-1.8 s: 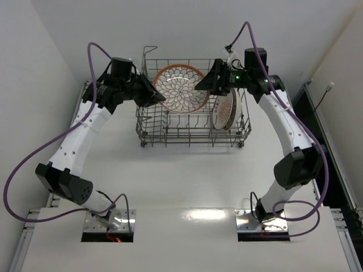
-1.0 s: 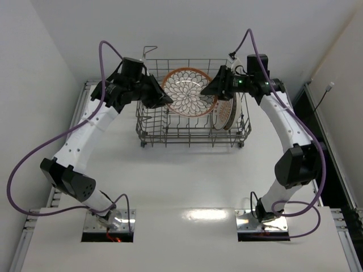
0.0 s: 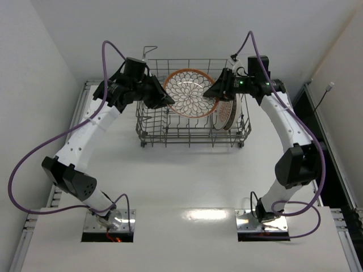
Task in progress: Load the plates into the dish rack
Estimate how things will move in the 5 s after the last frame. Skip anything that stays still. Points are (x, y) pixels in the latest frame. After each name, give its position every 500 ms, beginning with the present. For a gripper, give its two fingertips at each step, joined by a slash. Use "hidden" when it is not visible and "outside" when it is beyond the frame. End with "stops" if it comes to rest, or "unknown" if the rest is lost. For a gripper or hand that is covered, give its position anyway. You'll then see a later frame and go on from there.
orange-rimmed floral plate: (191, 93) (192, 94) (196, 90) (207, 89) (225, 88) (222, 95) (224, 98) (222, 101) (219, 104) (216, 104) (214, 104)
robot's left gripper: (174, 102)/(175, 102) (174, 102)/(175, 102) (176, 103)/(185, 95) (170, 107)/(184, 95) (157, 102)/(172, 91) (151, 104)/(167, 93) (151, 103)/(166, 91) (150, 104)/(166, 92) (151, 103)/(167, 91) stops
robot's right gripper: (205, 95)/(207, 96) (207, 96)/(207, 96) (211, 89)/(212, 89) (225, 87)/(225, 87) (244, 86)/(245, 86) (237, 93)/(238, 93) (240, 92)/(241, 92) (231, 95)/(232, 95) (230, 94)/(231, 94) (226, 94)/(227, 94) (222, 96)/(223, 96)

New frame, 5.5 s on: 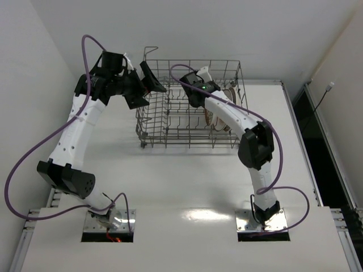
robot's left gripper: (150, 102)/(165, 90) (147, 103)/(162, 91) (147, 106)/(161, 93) (147, 106)/(160, 94) (149, 106)/(162, 93) (151, 104)/(163, 91) (151, 104)/(163, 91) (151, 104)/(163, 91) (151, 105)/(163, 92) (148, 106)/(161, 94) (137, 108)/(152, 97)
robot's right gripper: (220, 100)/(221, 100) (218, 103)/(218, 102) (217, 107)/(218, 107) (218, 109)/(219, 108) (218, 122)/(219, 122) (215, 125)/(217, 125) (211, 133)/(217, 133) (213, 131)/(220, 131) (213, 121)/(220, 121) (214, 96)/(233, 97) (232, 86)/(254, 89)

